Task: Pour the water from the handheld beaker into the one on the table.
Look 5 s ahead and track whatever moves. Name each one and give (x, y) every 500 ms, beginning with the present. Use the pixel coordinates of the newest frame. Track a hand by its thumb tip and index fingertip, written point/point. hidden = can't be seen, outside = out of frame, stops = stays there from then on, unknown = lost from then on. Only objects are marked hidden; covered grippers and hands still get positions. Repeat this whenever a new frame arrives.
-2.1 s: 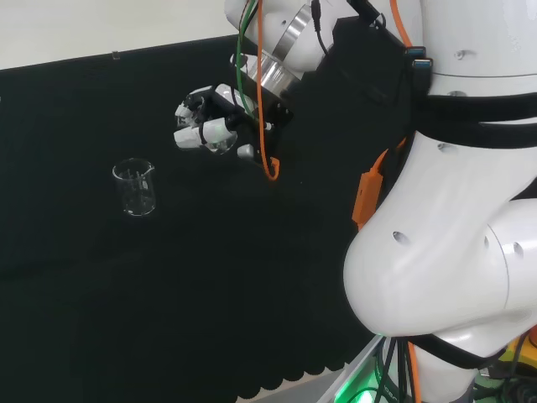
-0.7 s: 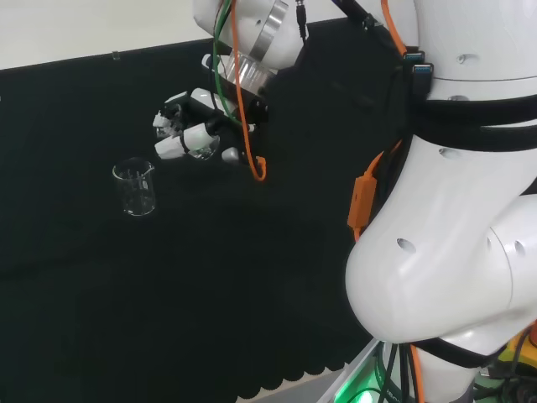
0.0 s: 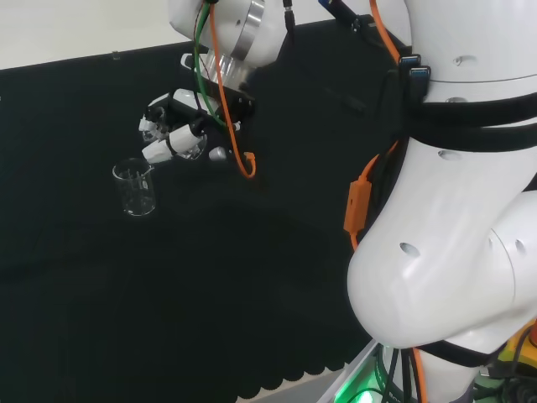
small clear glass beaker: (175, 137) (170, 138) (167, 140) (164, 144) (160, 146) (158, 148) (158, 149) (156, 149) (155, 149) stops
black and white robot hand: (146, 155)/(143, 126) (142, 157)/(138, 127) (140, 160)/(135, 130) (139, 165)/(133, 135) (137, 169)/(130, 139) (137, 172)/(128, 143) (139, 175)/(130, 145) stops

